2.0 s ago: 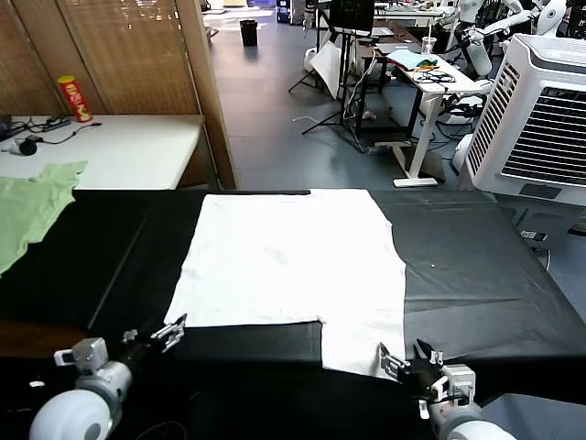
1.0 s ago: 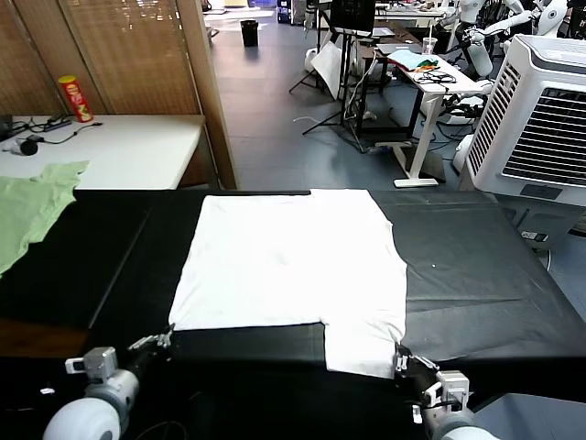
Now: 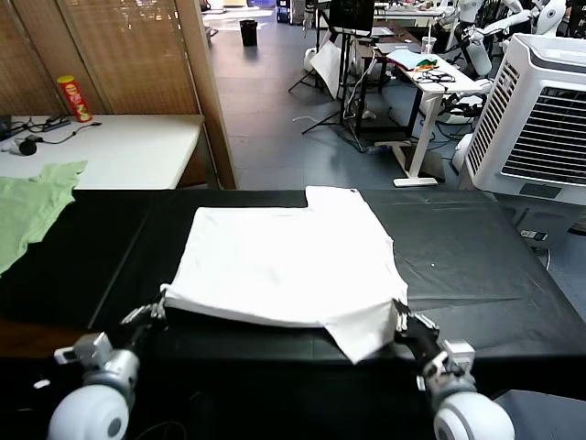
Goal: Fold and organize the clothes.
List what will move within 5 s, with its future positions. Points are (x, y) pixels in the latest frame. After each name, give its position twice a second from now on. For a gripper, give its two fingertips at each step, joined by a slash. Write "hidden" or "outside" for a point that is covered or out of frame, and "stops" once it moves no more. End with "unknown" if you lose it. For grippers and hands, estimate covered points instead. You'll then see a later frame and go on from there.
white T-shirt: (295, 269) (292, 254) (290, 249) (290, 250) (289, 251) (286, 261) (281, 280) (278, 289) stops
robot's left gripper: (167, 287)/(170, 287) (169, 261)/(172, 260) (162, 264)/(175, 262) (158, 286)/(191, 282) (165, 292)/(184, 288) (162, 302)/(165, 301) (148, 328)/(151, 329) (120, 343)/(156, 341) (131, 260)/(167, 257) (165, 226)/(194, 223) (172, 236)/(198, 234)
robot's right gripper: (392, 284)/(389, 284) (380, 262)/(378, 262) (389, 261)/(364, 263) (397, 290)/(371, 294) (383, 299)/(381, 299) (403, 308)/(400, 308) (406, 340)/(400, 340) (418, 327)/(381, 332) (412, 243)/(379, 245) (381, 211)/(353, 212) (373, 219)/(348, 219)

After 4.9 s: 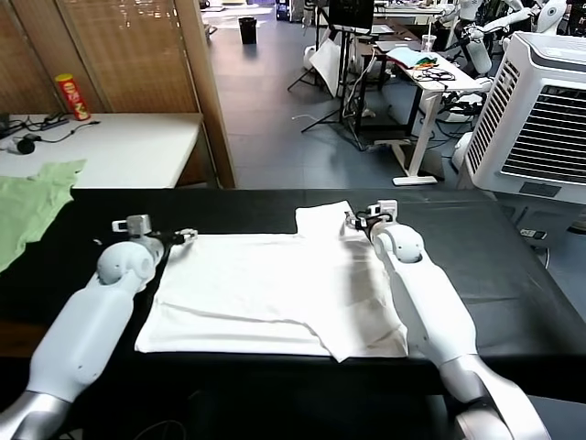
white T-shirt: (278, 291) (278, 291) (275, 286) (271, 282) (270, 290) (270, 300) (269, 307) stops
robot's left gripper: (172, 233)/(200, 231) (185, 238)/(188, 238) (183, 232)/(185, 232) (168, 219)/(171, 219) (161, 239)/(164, 239) (151, 263)/(154, 263) (143, 288)/(146, 288) (139, 311)/(148, 311) (129, 293)/(165, 289) (144, 276)/(174, 270) (160, 281)/(163, 280)
robot's right gripper: (374, 218)/(348, 218) (355, 223)/(353, 223) (357, 210)/(355, 210) (373, 210)/(371, 210) (384, 243)/(381, 244) (378, 279)/(376, 279) (376, 297)/(374, 297) (386, 294)/(370, 297) (396, 256)/(364, 260) (373, 257)/(344, 258) (358, 259)/(355, 259)

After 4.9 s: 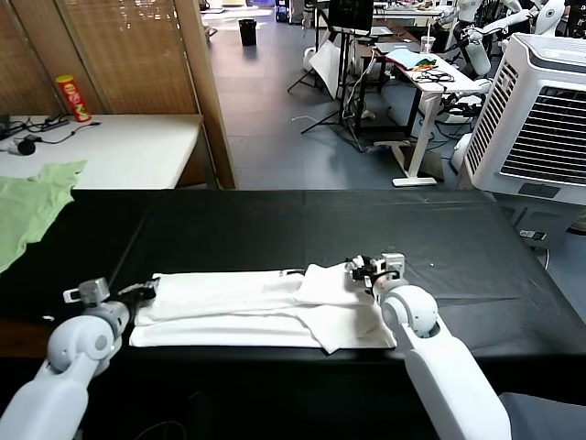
white T-shirt: (268, 308) (270, 303) (269, 303) (270, 303) (266, 303) (238, 301) (221, 299) (248, 299) (260, 302) stops
robot's left gripper: (158, 281)/(164, 280) (160, 269)/(162, 269) (138, 265)/(166, 261) (140, 296)/(172, 291) (162, 302)/(169, 301) (120, 282)/(123, 282) (130, 282)/(134, 283) (239, 276)/(242, 276) (286, 287)/(289, 288) (297, 286)/(316, 287) (234, 273)/(268, 276)
robot's right gripper: (358, 260)/(350, 260) (366, 258)/(363, 258) (390, 261)/(360, 261) (399, 263)/(367, 263) (398, 264)/(366, 264) (403, 263)/(370, 262) (404, 269)/(372, 268) (417, 274)/(384, 272) (413, 277)/(380, 275) (395, 273)/(362, 275) (337, 268)/(307, 277)

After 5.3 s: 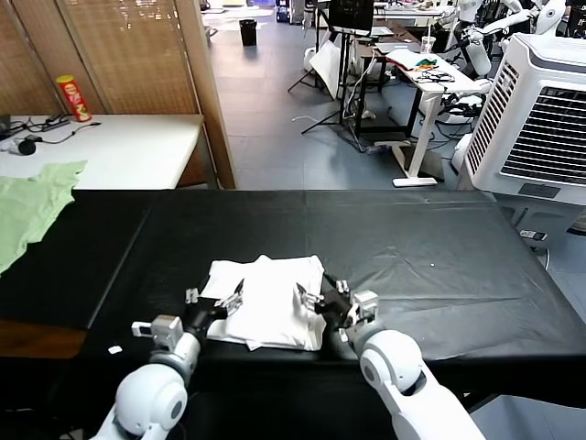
white T-shirt: (260, 302) (262, 300) (268, 296) (268, 296) (265, 296) (232, 292) (153, 270) (124, 263) (162, 288) stops
robot's left gripper: (214, 278)/(249, 281) (206, 283)/(241, 285) (200, 282)/(233, 281) (202, 290)/(229, 283) (215, 294)/(228, 290) (196, 280)/(199, 280) (107, 252)/(111, 252) (122, 225)/(126, 226) (229, 273)/(257, 284) (208, 260)/(245, 273) (195, 264)/(233, 274)
robot's right gripper: (322, 276)/(296, 283) (311, 268)/(308, 269) (330, 268)/(313, 271) (353, 264)/(321, 270) (355, 264)/(323, 269) (367, 266)/(334, 270) (376, 267)/(343, 271) (377, 273)/(344, 276) (355, 282)/(324, 285) (286, 278)/(256, 280) (243, 274)/(219, 274)

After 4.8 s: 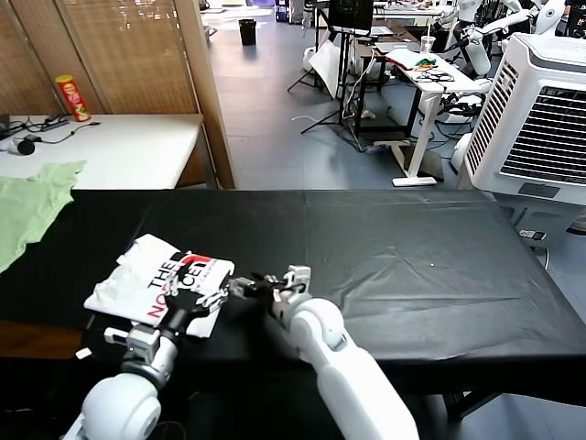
white T-shirt: (162, 288) (161, 289) (159, 289) (159, 288) (159, 288) (159, 288) (170, 285) (210, 274) (244, 264) stops
robot's left gripper: (197, 263)/(235, 274) (189, 261)/(227, 270) (179, 264)/(218, 272) (174, 265)/(213, 272) (173, 265)/(212, 272) (172, 268)/(211, 275) (162, 266)/(202, 272) (161, 265)/(201, 271) (159, 266)/(199, 270) (158, 279)/(197, 280) (159, 310)/(198, 310)
robot's right gripper: (257, 276)/(229, 276) (242, 276)/(221, 275) (235, 281)/(232, 281) (229, 273)/(215, 273) (238, 273)/(209, 273) (241, 277)/(212, 278) (221, 273)/(207, 273) (260, 256)/(257, 256) (315, 229)/(298, 236) (369, 258)/(336, 269) (428, 307)/(387, 311)

